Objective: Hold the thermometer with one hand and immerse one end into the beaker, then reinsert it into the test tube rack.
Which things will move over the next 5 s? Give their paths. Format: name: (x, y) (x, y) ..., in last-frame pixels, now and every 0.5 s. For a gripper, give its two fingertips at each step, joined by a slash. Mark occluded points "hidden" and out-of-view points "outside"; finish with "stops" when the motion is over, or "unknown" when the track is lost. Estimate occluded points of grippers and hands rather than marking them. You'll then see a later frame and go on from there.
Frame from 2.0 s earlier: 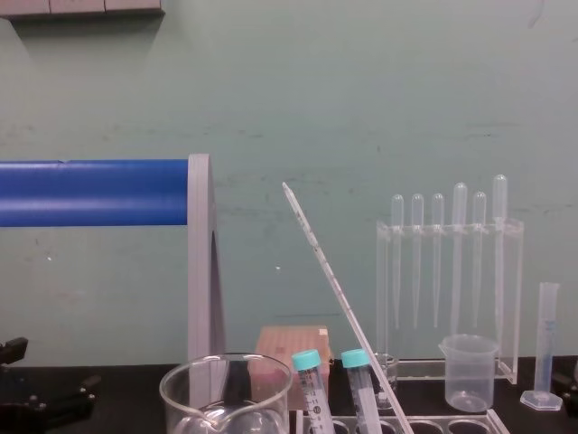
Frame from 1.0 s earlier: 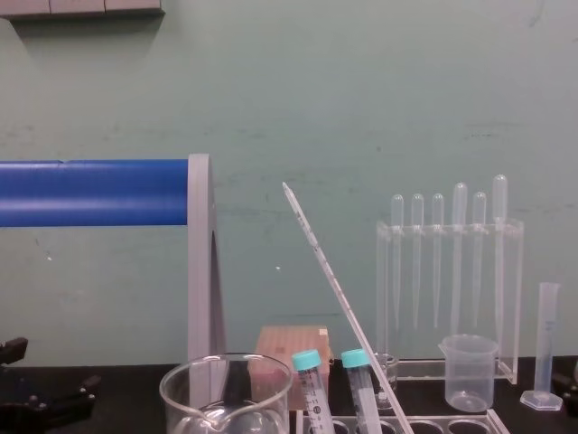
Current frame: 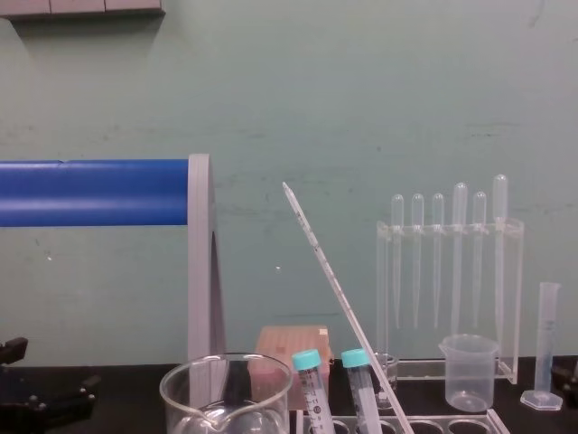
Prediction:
glass thermometer: (374, 362) (374, 362) (374, 362) (374, 362) (374, 362) (374, 362) (374, 362) (372, 341) (365, 235) (358, 130) (297, 50)
right black gripper: (564, 398)/(555, 373) (491, 306)/(543, 290) (357, 285)/(406, 265) (294, 273)/(344, 252) (283, 276)/(333, 256) (282, 276)/(330, 256) (290, 272)/(326, 258) (306, 249)/(319, 243) (322, 153)/(334, 150) (337, 57)/(348, 56) (291, 0)/(302, 0)

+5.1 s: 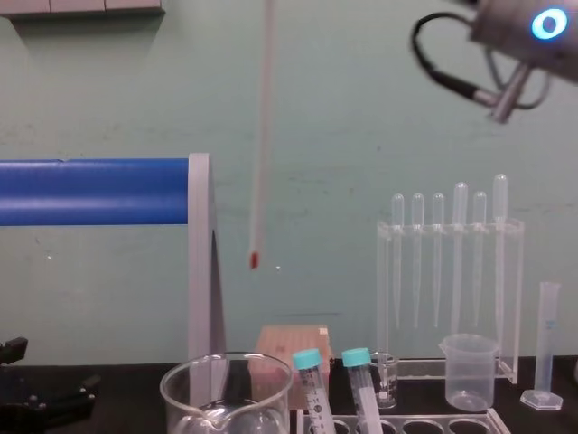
glass thermometer: (268, 42) (209, 211) (210, 312) (211, 316) (211, 321) stops
right black gripper: (264, 0)/(275, 0) (182, 97)/(193, 94) (181, 211)/(192, 207) (180, 214)/(192, 211) (180, 218)/(191, 214) (181, 219)/(193, 215) (183, 218)/(194, 214) (181, 216)/(192, 213) (180, 218)/(192, 214) stops

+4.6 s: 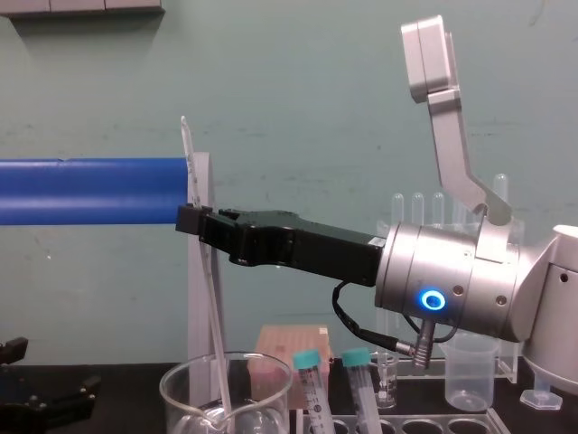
glass thermometer: (215, 322) (214, 325) (214, 327) (214, 327) (213, 326) (211, 276) (207, 193) (328, 43) (432, 197) (411, 248) (391, 305)
right black gripper: (182, 219)/(194, 215) (182, 222)/(194, 218) (182, 225)/(193, 222) (181, 225)/(193, 221) (181, 224)/(193, 221) (182, 178)/(193, 174) (184, 100)/(195, 98) (318, 0)/(329, 0) (410, 77)/(423, 78) (383, 147)/(395, 146) (352, 207)/(364, 205)

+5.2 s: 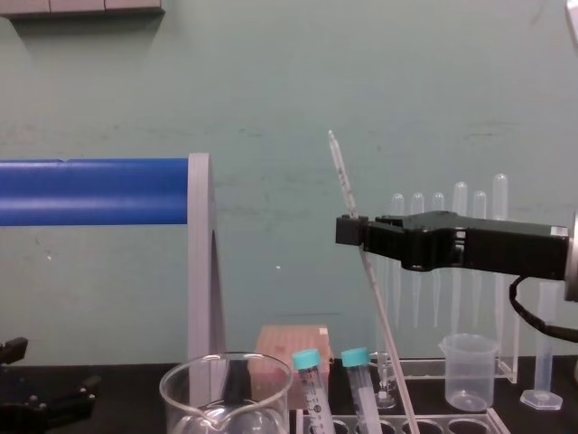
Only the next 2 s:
glass thermometer: (387, 329) (386, 332) (382, 342) (372, 362) (372, 362)
right black gripper: (343, 231)/(355, 228) (340, 233)/(352, 231) (334, 236)/(350, 230) (322, 239)/(348, 225) (433, 194)/(488, 195)

